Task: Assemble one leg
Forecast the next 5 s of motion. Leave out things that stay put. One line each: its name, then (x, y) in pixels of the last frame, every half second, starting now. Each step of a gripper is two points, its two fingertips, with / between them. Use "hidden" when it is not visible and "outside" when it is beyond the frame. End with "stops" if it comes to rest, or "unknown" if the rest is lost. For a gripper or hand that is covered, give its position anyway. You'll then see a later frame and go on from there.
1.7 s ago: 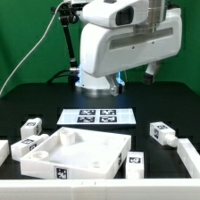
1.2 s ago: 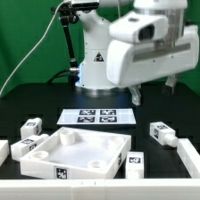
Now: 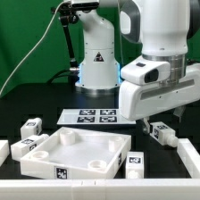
white tagged table leg: (163, 134) (163, 135) (161, 133) (158, 130) (154, 131) (150, 133) (146, 135) (143, 134) (145, 134) (145, 136) (145, 136)
gripper: (151, 133)/(173, 125) (151, 138)/(173, 130) (158, 136)/(167, 132) (155, 130)/(163, 126) (154, 131)/(159, 126) (151, 133)/(150, 127) (149, 136)/(144, 130) (153, 133)/(143, 129) (156, 133)/(137, 128) (160, 119)/(132, 111) (154, 121)/(129, 112)

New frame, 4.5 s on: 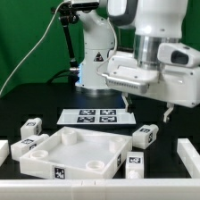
gripper: (160, 119)/(132, 111) (154, 121)/(129, 112) (135, 120)/(131, 109) (130, 122)/(137, 112) (110, 122)/(135, 115) (112, 121)/(141, 117) (115, 117)/(146, 118) (115, 117)/(145, 118) (119, 117)/(147, 118) (119, 117)/(146, 121) (124, 121)/(151, 126)

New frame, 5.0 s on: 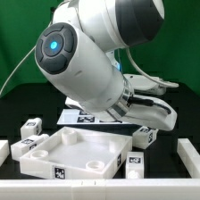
white tagged table leg: (145, 136) (145, 136) (145, 136) (146, 136) (148, 134) (143, 119) (139, 117) (136, 117) (130, 122) (117, 113) (100, 120)
gripper: (124, 121)/(151, 126) (126, 123)/(153, 128) (130, 129)/(158, 134) (134, 132)/(162, 137) (140, 132)/(152, 133) (132, 109)/(145, 109) (135, 114)/(148, 114) (127, 105)/(141, 103) (119, 108)/(134, 106) (107, 99)/(124, 97) (92, 102)/(109, 101)

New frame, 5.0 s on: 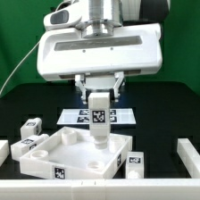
white tagged table leg: (100, 120) (98, 129) (95, 138) (96, 142) (97, 146) stops
gripper: (92, 102)/(109, 101) (87, 106)/(104, 105) (88, 119)/(105, 119) (88, 124)/(105, 124) (89, 128)/(105, 128) (80, 125)/(114, 124) (81, 116)/(120, 113) (82, 117)/(121, 112) (84, 117)/(123, 112) (76, 120)/(115, 117) (75, 128)/(113, 126)

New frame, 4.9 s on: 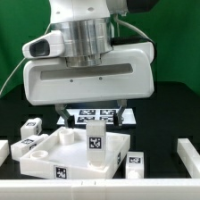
white tagged table leg: (96, 146) (95, 146) (97, 146) (103, 144) (109, 144) (113, 143) (113, 143) (113, 143) (113, 143) (113, 144) (116, 144)
white square tabletop: (77, 153) (77, 153) (77, 153) (75, 157) (77, 158) (78, 159) (78, 159) (78, 159) (78, 159) (78, 159) (82, 159)
white tagged table leg: (29, 147) (29, 147) (29, 147) (25, 148) (24, 148) stops
white tagged table leg: (135, 167) (135, 167) (135, 167) (135, 167) (136, 167) (137, 167) (137, 167) (137, 167) (137, 167) (138, 167) (142, 167)
gripper: (75, 128)/(113, 125) (87, 129)/(103, 127) (89, 128)/(105, 128) (98, 127)/(110, 129) (106, 126)/(112, 130) (101, 125)/(123, 131) (97, 128)/(133, 129) (97, 132)/(136, 128) (94, 133)/(132, 127) (104, 132)/(120, 129) (107, 131)/(124, 130)

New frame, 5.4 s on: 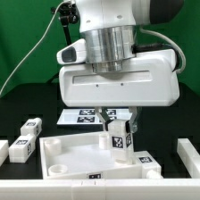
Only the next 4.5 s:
white tagged table leg: (121, 144) (139, 144) (141, 144) (141, 144) (141, 144) (141, 144) (140, 144) (142, 144) (150, 145) (157, 146)
white square tabletop: (87, 160) (103, 159) (103, 159) (103, 159) (103, 159) (103, 159) (103, 159) (106, 159) (116, 159) (126, 158)
white tagged table leg: (148, 167) (163, 166) (163, 166) (163, 166) (163, 166) (163, 166) (163, 166) (165, 166) (174, 166) (181, 166)
gripper: (116, 130)/(130, 131) (130, 129)/(143, 133) (129, 129)/(159, 133) (126, 131)/(164, 130) (124, 134)/(161, 129) (123, 135)/(154, 128) (132, 133)/(146, 130) (131, 133)/(147, 131) (141, 133)/(158, 133) (157, 131)/(168, 134)

